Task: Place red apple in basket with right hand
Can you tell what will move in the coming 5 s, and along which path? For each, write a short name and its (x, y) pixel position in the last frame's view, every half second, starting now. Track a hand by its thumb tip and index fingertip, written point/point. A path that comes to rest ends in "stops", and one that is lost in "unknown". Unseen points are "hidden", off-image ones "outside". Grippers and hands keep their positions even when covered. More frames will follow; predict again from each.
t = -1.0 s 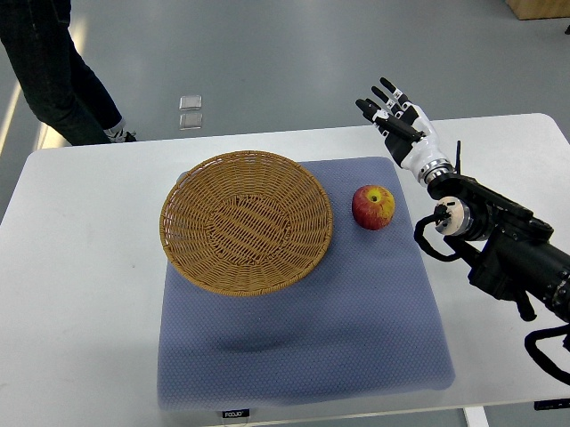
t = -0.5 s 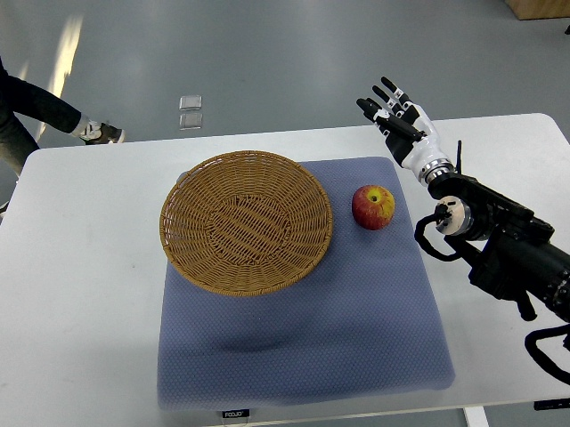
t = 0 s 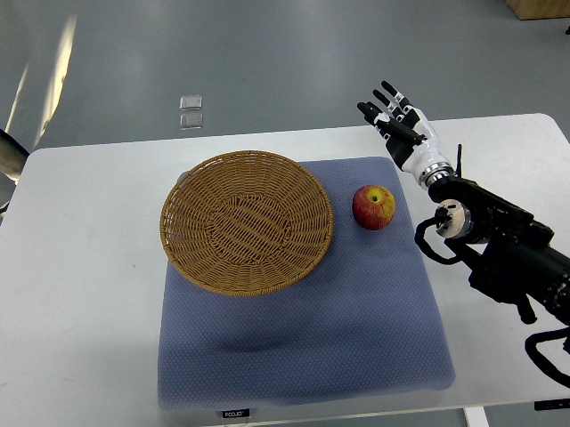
white and black robot hand: (360, 105)/(384, 83) (362, 90)/(386, 57) (364, 75)/(388, 32) (364, 105)/(364, 55) (361, 163)/(325, 112) (368, 197)/(317, 148) (382, 213)/(330, 171) (389, 225)/(337, 188) (387, 228)/(336, 190) (380, 231)/(342, 206) (378, 227)/(345, 205)

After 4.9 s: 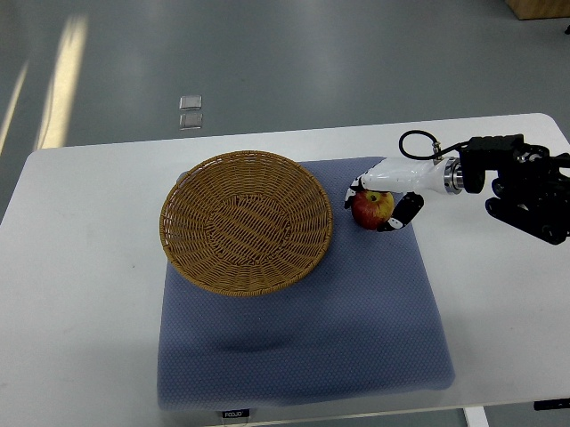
red apple: (372, 207) (362, 198) (320, 199) (278, 200) (253, 204) (250, 210) (248, 215) (247, 220) stops
white and black robot hand: (379, 230)/(346, 207) (368, 219)/(335, 197) (327, 220)/(292, 199) (286, 222)/(248, 201) (264, 220)/(222, 196) (266, 213)/(218, 182) (268, 207)/(215, 168) (275, 164)/(223, 110) (293, 78)/(294, 14) (327, 61)/(352, 11) (343, 76)/(362, 45)

